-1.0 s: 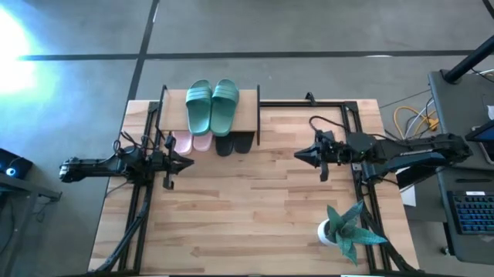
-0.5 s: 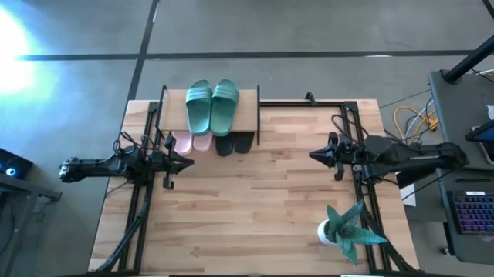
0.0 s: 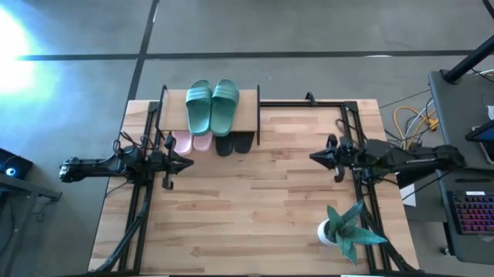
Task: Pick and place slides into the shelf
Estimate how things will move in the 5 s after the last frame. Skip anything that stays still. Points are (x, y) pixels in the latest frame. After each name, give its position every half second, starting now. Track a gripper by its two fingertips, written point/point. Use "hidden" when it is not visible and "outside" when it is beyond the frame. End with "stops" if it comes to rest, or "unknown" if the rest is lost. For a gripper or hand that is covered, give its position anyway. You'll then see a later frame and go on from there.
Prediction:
robot's right gripper: (308, 157)/(308, 157) (309, 159)/(308, 159) (309, 160)/(308, 160) (310, 166)/(310, 166) stops

